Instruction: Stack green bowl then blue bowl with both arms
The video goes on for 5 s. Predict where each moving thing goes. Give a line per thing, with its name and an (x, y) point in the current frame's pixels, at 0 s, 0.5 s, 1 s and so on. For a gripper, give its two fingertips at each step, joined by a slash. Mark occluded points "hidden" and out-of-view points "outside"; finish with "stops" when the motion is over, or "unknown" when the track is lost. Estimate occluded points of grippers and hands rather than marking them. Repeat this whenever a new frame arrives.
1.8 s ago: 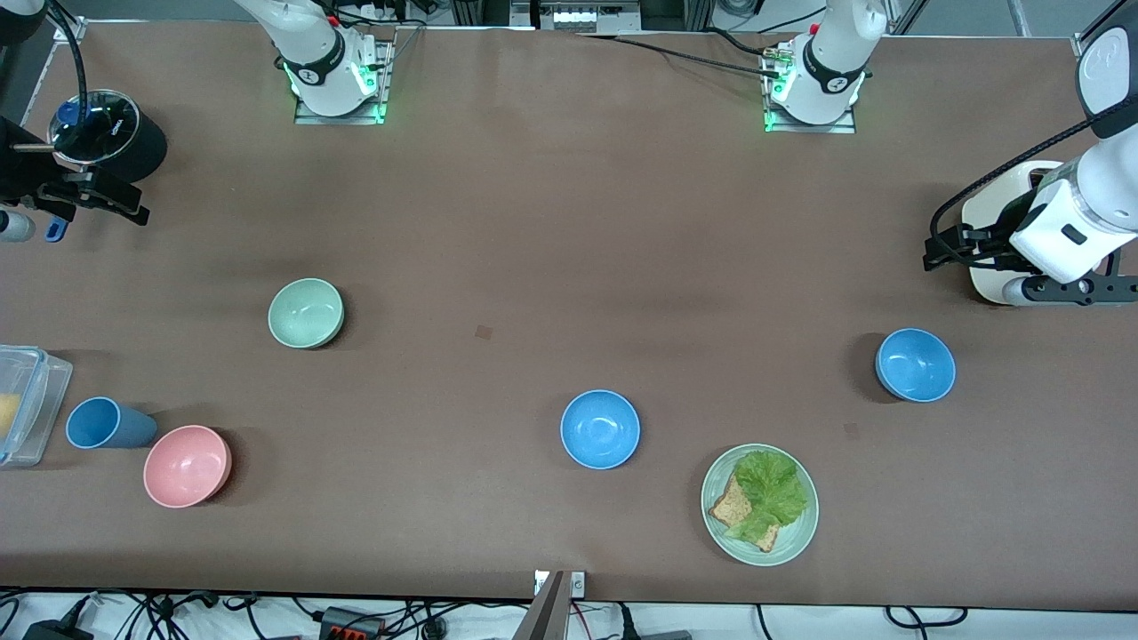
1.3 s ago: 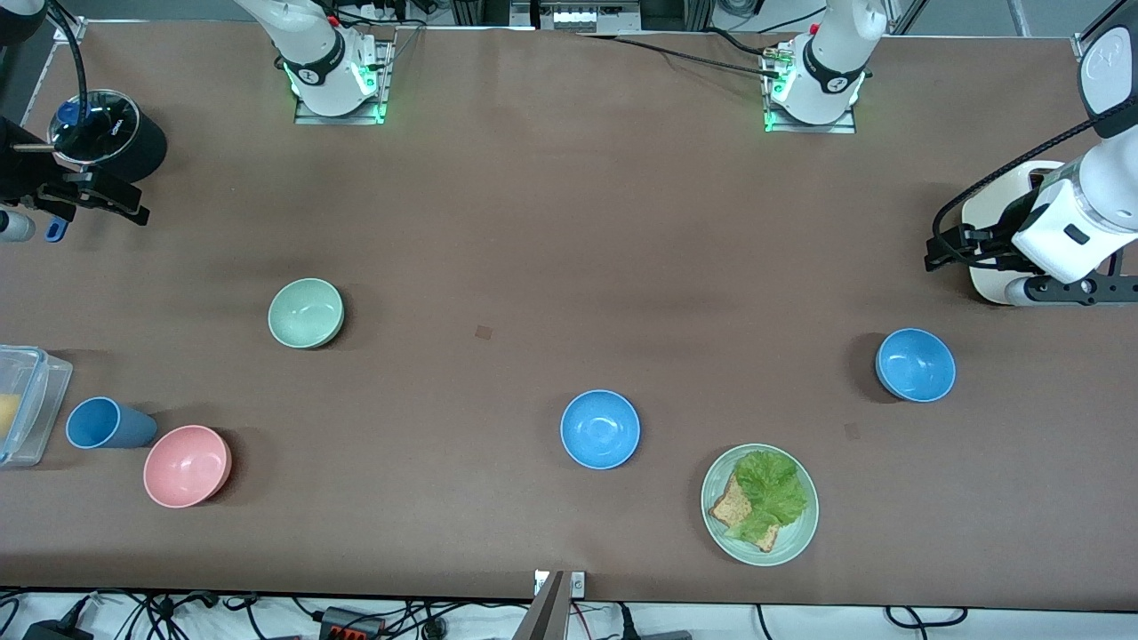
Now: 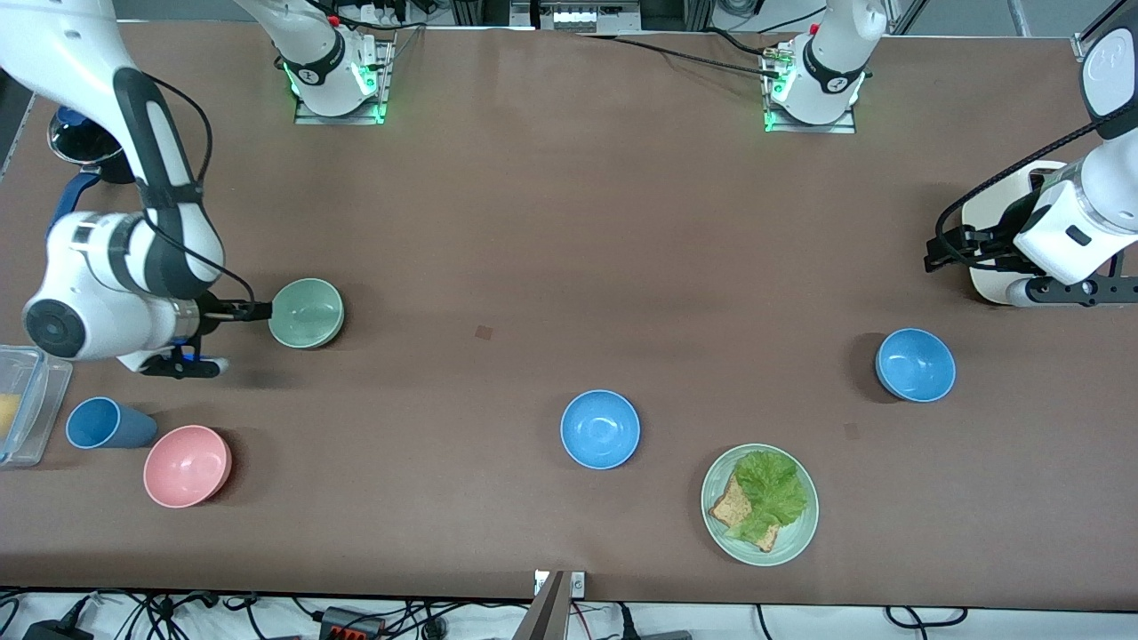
green bowl: (306, 313) (306, 313) (341, 309) (376, 304) (420, 295) (507, 268) (550, 268) stops
robot's left gripper: (929, 266)/(994, 265) (929, 266)/(993, 266) (933, 266)/(997, 265) (931, 268)/(995, 267) (932, 268)/(995, 267) (932, 268)/(996, 267) (932, 268)/(996, 267) (934, 269)/(997, 267) (932, 271)/(996, 269) (931, 313)/(988, 308) (933, 347)/(988, 353)
robot's right gripper: (218, 304)/(266, 306) (243, 309)/(280, 310) (268, 308)/(285, 309) (293, 314)/(295, 314) (386, 302)/(388, 302) (470, 273)/(473, 273) (520, 271)/(522, 271) (512, 286)/(538, 284) (414, 306)/(468, 308) (257, 332)/(315, 346) (184, 328)/(244, 344)

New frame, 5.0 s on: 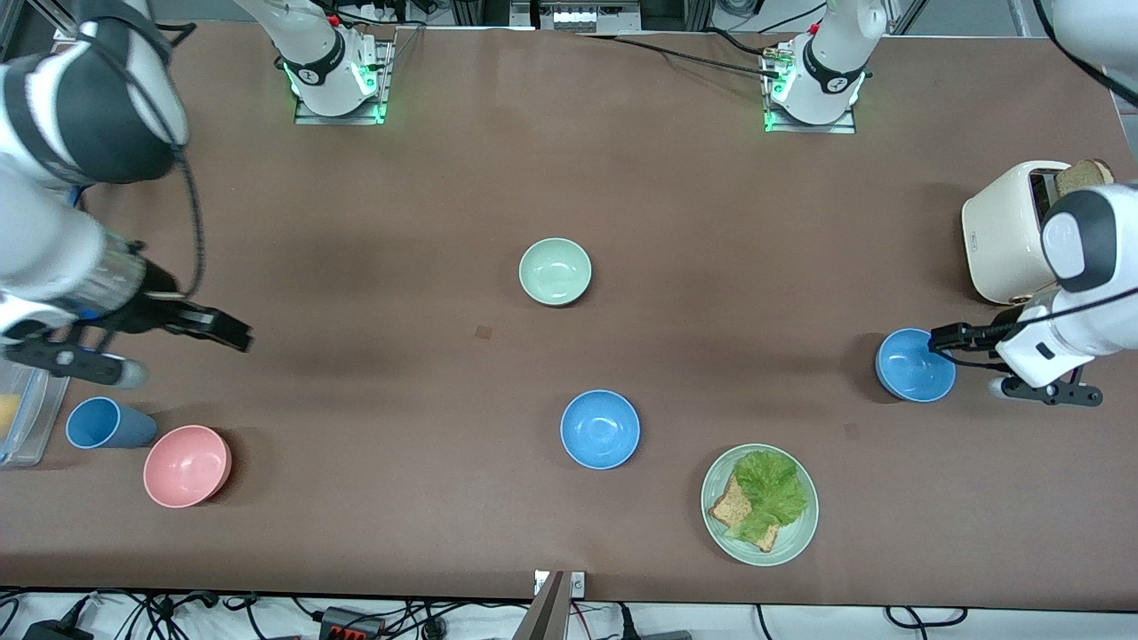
blue bowl: (914, 364) (914, 364) (914, 364) (914, 364) (914, 364) (907, 362) (878, 353) (819, 334) (759, 315) (657, 290) (589, 269)
robot's left gripper: (933, 347)/(988, 353) (936, 365)/(987, 375) (931, 365)/(979, 377) (934, 371)/(972, 382) (935, 373)/(958, 380) (939, 375)/(943, 376) (915, 368)/(917, 369) (884, 348)/(886, 349) (787, 318)/(790, 318) (679, 287)/(682, 287) (610, 257)/(612, 257)
robot's right gripper: (184, 328)/(244, 344) (47, 305)/(118, 314) (30, 282)/(105, 289) (34, 277)/(108, 284) (64, 251)/(133, 257) stops

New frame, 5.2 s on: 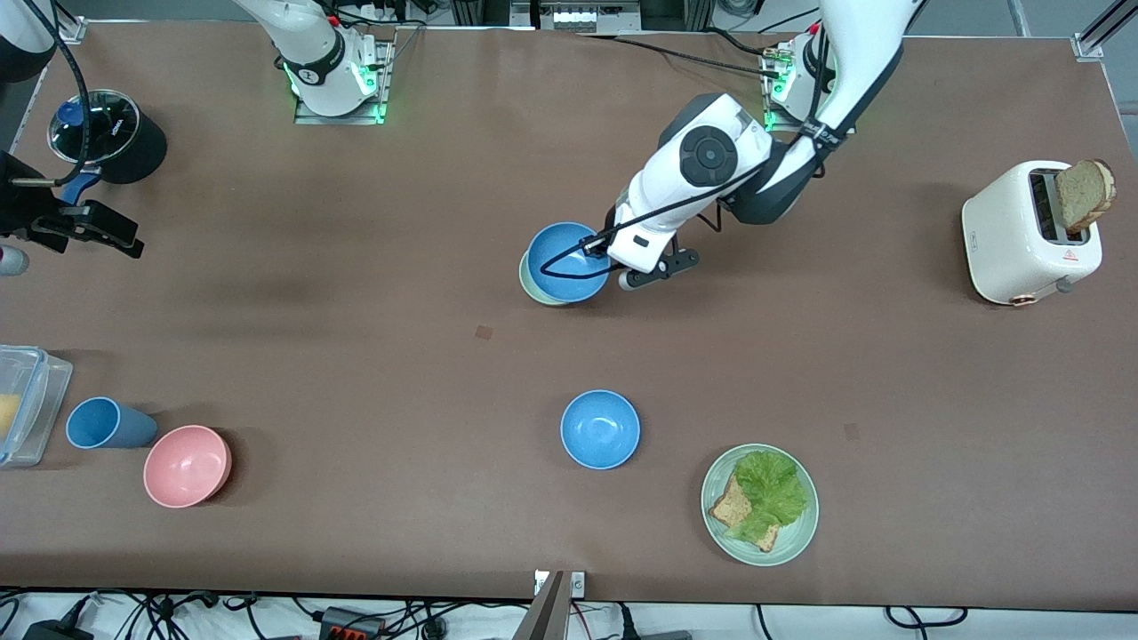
robot's left gripper: (596, 253)/(599, 253) (583, 247)/(585, 246) (591, 256)/(593, 256) (592, 258)/(594, 257) (587, 256)/(589, 255) (580, 257)/(585, 254) (586, 267)/(596, 262) (604, 293)/(618, 287) (657, 310)/(699, 300) (706, 318)/(764, 307) (790, 312)/(852, 310)

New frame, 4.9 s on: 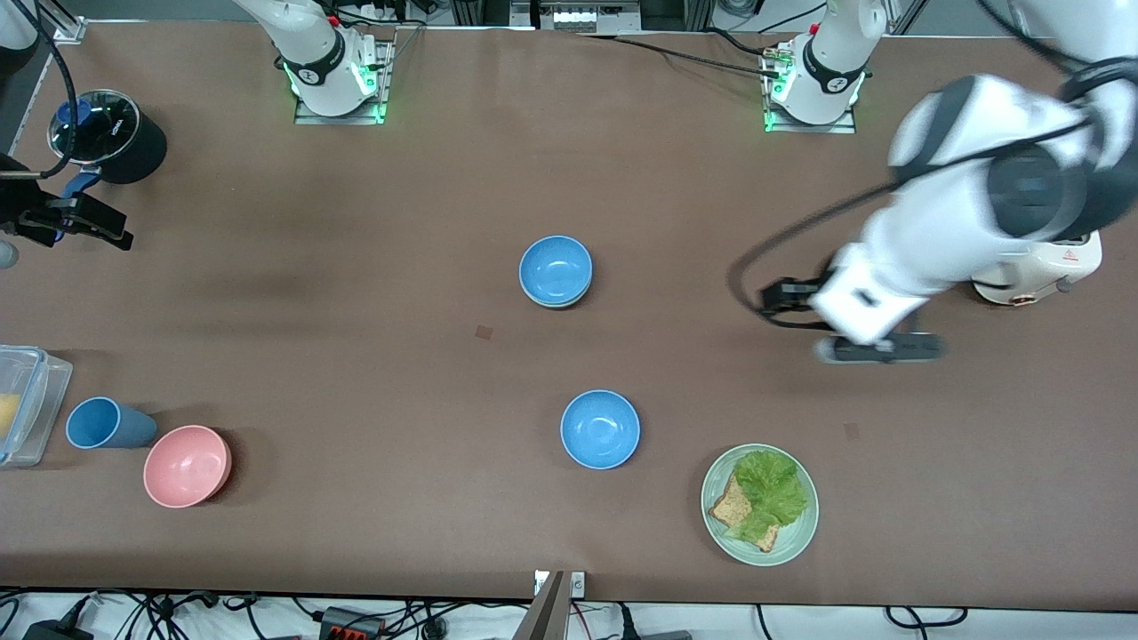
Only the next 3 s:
robot's left gripper: (767, 311)/(829, 310) (880, 277)/(949, 278) (882, 271)/(953, 273) (875, 260)/(946, 255) (922, 252)/(994, 260) stops

